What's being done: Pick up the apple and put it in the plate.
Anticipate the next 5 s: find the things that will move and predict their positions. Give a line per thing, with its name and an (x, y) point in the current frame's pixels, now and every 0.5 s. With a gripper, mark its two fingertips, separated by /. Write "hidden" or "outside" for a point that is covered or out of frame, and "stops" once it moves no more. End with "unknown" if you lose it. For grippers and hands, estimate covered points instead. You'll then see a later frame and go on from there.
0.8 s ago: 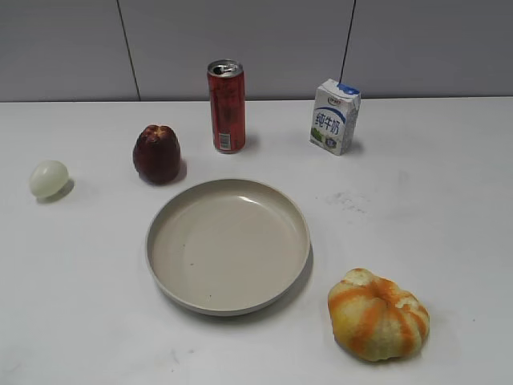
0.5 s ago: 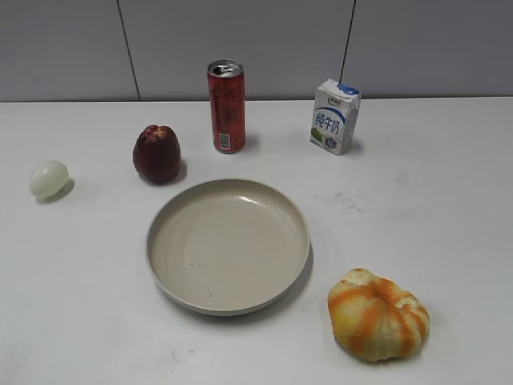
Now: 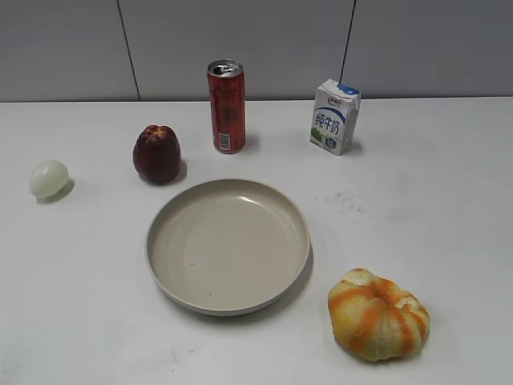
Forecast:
dark red apple: (156, 154) (156, 154) (156, 154) (156, 154) (156, 154) (167, 143) (204, 167) (243, 220) (241, 229) stops
robot's left gripper: outside outside (11, 45)/(59, 57) (121, 103)/(158, 117) (140, 146)/(176, 159) (122, 122)/(159, 134) (196, 155)/(233, 173) (228, 215)/(262, 240) (223, 167)/(261, 196) (132, 20)/(184, 43) outside

